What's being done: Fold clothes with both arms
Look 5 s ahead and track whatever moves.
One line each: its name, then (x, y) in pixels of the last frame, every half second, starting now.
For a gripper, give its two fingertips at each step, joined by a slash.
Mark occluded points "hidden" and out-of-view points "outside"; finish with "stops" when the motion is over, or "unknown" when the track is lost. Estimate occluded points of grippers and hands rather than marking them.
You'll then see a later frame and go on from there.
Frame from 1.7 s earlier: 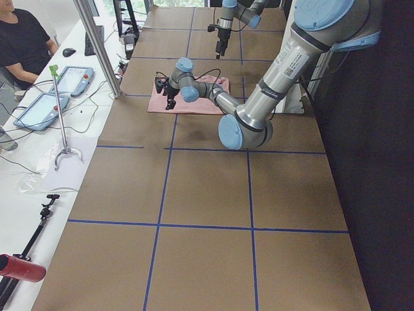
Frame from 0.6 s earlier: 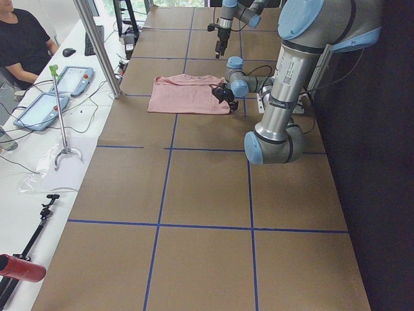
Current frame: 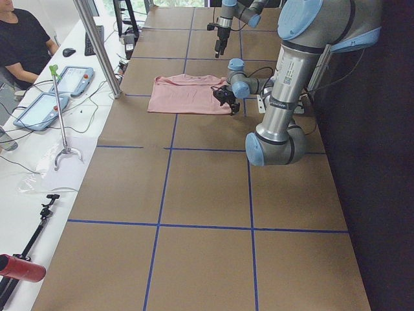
robot's left gripper: (231, 115)/(222, 106) (232, 116)/(223, 108) (235, 116)/(225, 108) (234, 115)/(226, 108) (231, 112)/(229, 110) (231, 106)/(231, 106) stops
robot's right gripper: (216, 58)/(221, 56) (216, 58)/(221, 56) (216, 58)/(221, 56) (216, 58)/(220, 56) (216, 58)/(220, 56) (216, 59)/(221, 56) (222, 69)/(227, 65) (224, 78)/(230, 71) (224, 80)/(230, 73) (221, 85)/(226, 78) (219, 86)/(225, 79)

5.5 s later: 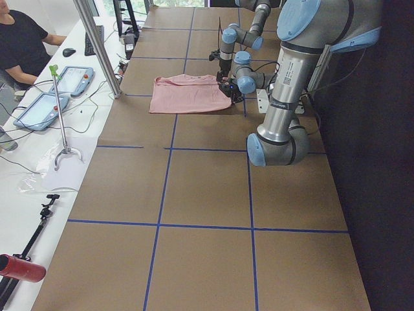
pink shirt: (191, 95) (191, 95) (192, 95) (192, 95) (197, 95) (202, 97) (200, 98) (196, 99) (192, 99) (187, 98) (182, 96)
robot's left gripper: (232, 105)/(232, 104) (233, 104)/(232, 104) (233, 104)/(232, 104) (233, 104)/(233, 104) (240, 102)/(240, 102) (247, 97)/(246, 97) (233, 93)/(233, 93) (214, 94)/(213, 94) (207, 97)/(207, 96) (182, 101)/(181, 101) (166, 112)/(161, 103)
robot's right gripper: (219, 85)/(225, 79) (220, 85)/(224, 80) (221, 83)/(222, 82) (221, 81)/(221, 81) (223, 79)/(223, 78) (232, 78)/(233, 77) (225, 75)/(226, 75) (208, 75)/(209, 75) (198, 78)/(199, 78) (173, 78)/(174, 77) (155, 75)/(162, 73)

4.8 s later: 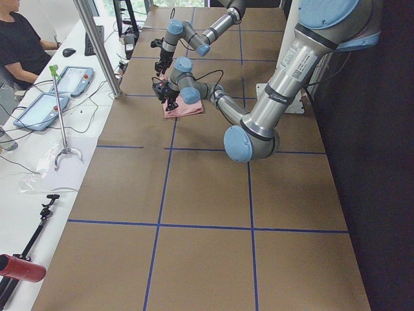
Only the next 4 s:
robot's left gripper: (167, 110)/(164, 105) (169, 112)/(162, 99) (159, 110)/(154, 96) (140, 139)/(141, 122) (135, 191)/(145, 172) (157, 231)/(169, 210) (169, 248)/(179, 225) (174, 238)/(181, 214) (177, 232)/(183, 209)
robot's right gripper: (158, 77)/(162, 75) (153, 73)/(162, 70) (152, 60)/(158, 55) (158, 31)/(161, 25) (183, 6)/(183, 1) outside outside (207, 3)/outside (207, 4)/outside

